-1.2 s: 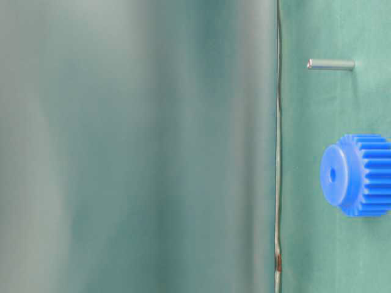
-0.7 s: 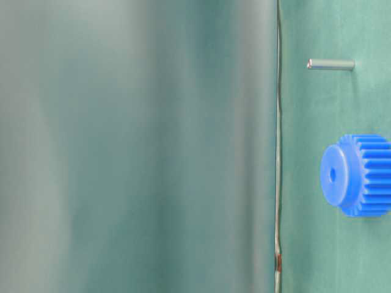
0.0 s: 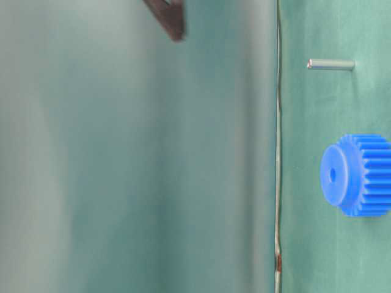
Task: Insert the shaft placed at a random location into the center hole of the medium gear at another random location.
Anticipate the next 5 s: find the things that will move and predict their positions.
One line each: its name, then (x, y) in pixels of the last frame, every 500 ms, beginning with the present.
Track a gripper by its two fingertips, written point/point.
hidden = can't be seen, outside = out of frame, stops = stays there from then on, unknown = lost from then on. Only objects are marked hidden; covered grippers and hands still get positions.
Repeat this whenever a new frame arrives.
silver metal shaft: (331, 64) (331, 64) (331, 64) (325, 65) (313, 67) (275, 72) (273, 115) (285, 165) (310, 175) (310, 176) (284, 177)
black robot gripper: (179, 40)/(175, 35) (266, 65)/(254, 60) (310, 72)/(293, 65) (309, 73)/(297, 67) (294, 74)/(290, 70) (255, 80)/(252, 76) (251, 123)/(248, 118) (262, 174)/(259, 169) (287, 186)/(283, 180) (287, 187)/(283, 181) (260, 188)/(257, 182)

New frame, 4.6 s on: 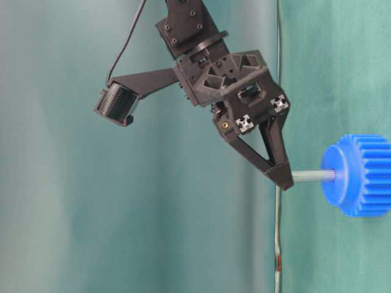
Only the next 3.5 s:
silver metal shaft: (310, 176) (279, 178) (309, 178) (318, 177) (328, 176) (343, 175) (347, 175) (349, 175)
black robot gripper: (287, 187)/(283, 181) (255, 188)/(252, 182) (286, 191)/(282, 185) (295, 190)/(290, 184) (305, 188)/(300, 182) (320, 186)/(315, 180) (323, 185)/(317, 179) (324, 192)/(309, 179)

